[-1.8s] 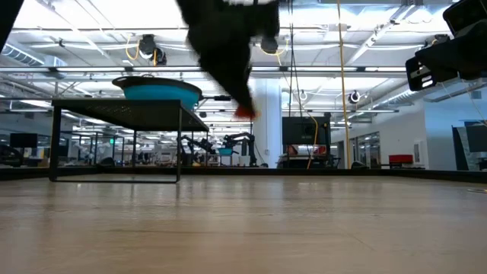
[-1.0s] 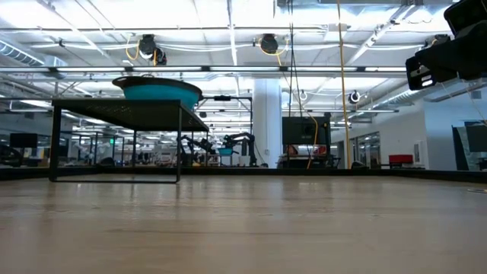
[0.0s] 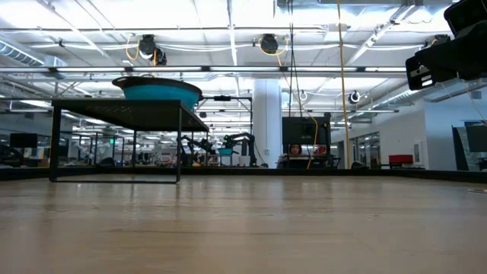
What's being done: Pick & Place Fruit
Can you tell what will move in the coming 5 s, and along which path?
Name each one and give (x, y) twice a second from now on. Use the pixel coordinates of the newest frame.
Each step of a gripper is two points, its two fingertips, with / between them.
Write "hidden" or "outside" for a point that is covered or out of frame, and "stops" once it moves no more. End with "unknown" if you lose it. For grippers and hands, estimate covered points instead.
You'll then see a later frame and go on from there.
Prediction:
red strawberry: hidden hidden (193, 57) (172, 77) hidden hidden hidden hidden hidden hidden hidden
robot's left gripper: outside outside (194, 61)/(201, 59) (170, 83)/(176, 83) (169, 95)/(175, 95) (169, 95)/(176, 95) (172, 78)/(185, 77) (202, 50)/(213, 39) (215, 21)/(222, 0) (214, 13)/outside (203, 16)/outside
robot's right gripper: (415, 57)/(415, 57) (415, 57)/(415, 57) (415, 58)/(415, 58) (414, 58)/(414, 58) (414, 58)/(414, 58) (414, 58)/(414, 58) (414, 58)/(414, 58) (413, 46)/(413, 46) (414, 47)/(414, 47) (421, 45)/(421, 45) (418, 51)/(418, 51)

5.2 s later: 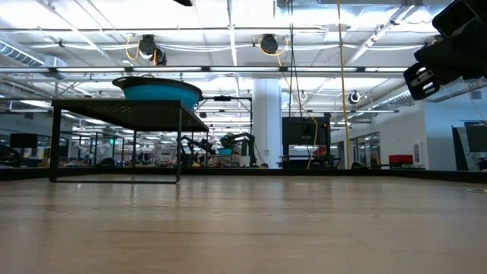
robot's left gripper: (192, 8)/outside (161, 11)/outside (136, 25)/(132, 4) (120, 41)/(112, 20) (111, 48)/(102, 27) (107, 47)/(95, 27) (103, 50)/(89, 31) (100, 47)/(85, 26) stops
robot's right gripper: (414, 56)/(414, 56) (400, 33)/(400, 33) (381, 17)/(381, 17) (402, 31)/(402, 31) (478, 15)/(478, 15) outside outside outside outside outside outside

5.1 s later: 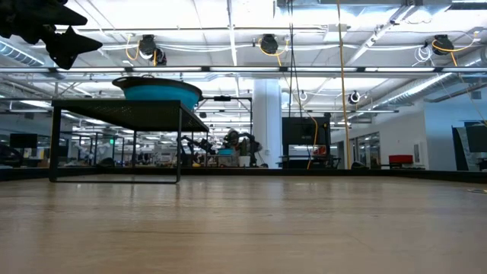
knife with teal and grey handle: hidden hidden hidden hidden hidden hidden hidden hidden (351, 85) (289, 44) (276, 27)
robot's left gripper: (101, 46)/(85, 24) (101, 46)/(85, 24) (101, 46)/(85, 24) (101, 46)/(86, 23) (101, 47)/(87, 24) (101, 47)/(87, 24) (101, 47)/(87, 24) (108, 18)/outside (124, 4)/outside outside outside
robot's right gripper: outside outside outside outside outside outside outside (467, 140)/(471, 143) (339, 82)/(341, 85) (287, 36)/(288, 39) (280, 12)/(280, 16)

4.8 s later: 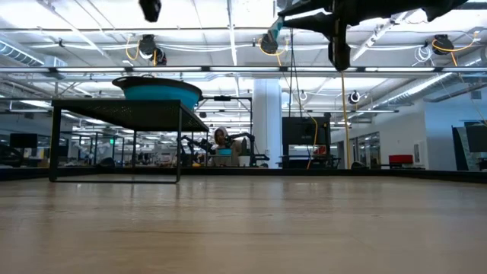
knife with teal and grey handle: (276, 27) hidden hidden hidden hidden hidden hidden hidden hidden (154, 6) (142, 20)
robot's left gripper: outside outside outside outside outside outside outside outside outside (184, 0)/outside (152, 22)/(151, 21)
robot's right gripper: (281, 19)/(281, 22) outside outside outside outside outside outside outside outside outside outside

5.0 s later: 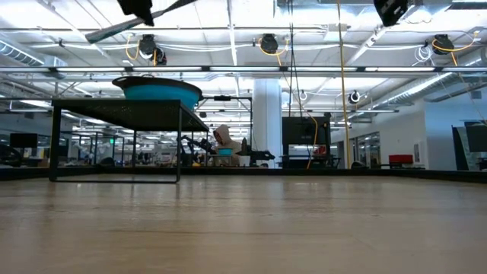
knife with teal and grey handle: (142, 20) (146, 52) (145, 72) (141, 84) hidden hidden hidden hidden hidden hidden hidden
robot's left gripper: (152, 22)/(151, 21) (139, 53)/(138, 53) (134, 86)/(133, 85) (129, 88)/(129, 88) (129, 89)/(129, 89) (112, 105)/(111, 105) (120, 107)/(119, 107) (120, 107)/(118, 107) (121, 107)/(115, 107) (125, 77)/(121, 75) (145, 19)/(144, 17)
robot's right gripper: outside outside outside (391, 12)/(391, 12) (390, 50)/(390, 50) (391, 52)/(391, 52) (391, 51)/(391, 51) (391, 50)/(391, 50) (391, 50)/(391, 50) (391, 49)/(391, 49) (389, 41)/(389, 41)

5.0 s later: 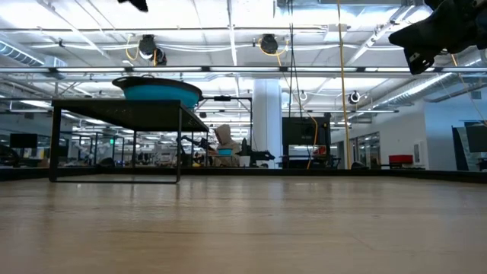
robot's left gripper: (145, 19)/(144, 17) outside outside (101, 13)/(101, 13) (100, 25)/(100, 25) (101, 27)/(101, 26) (111, 62)/(111, 62) (112, 74)/(112, 74) stops
robot's right gripper: (389, 41)/(389, 41) (390, 42)/(389, 42) (390, 43)/(390, 43) (392, 24)/(392, 24) (385, 32)/(385, 32) (400, 24)/(400, 24) (395, 55)/(395, 55) (390, 56)/(390, 56) (391, 65)/(391, 65) (391, 57)/(391, 57) (391, 56)/(391, 56)

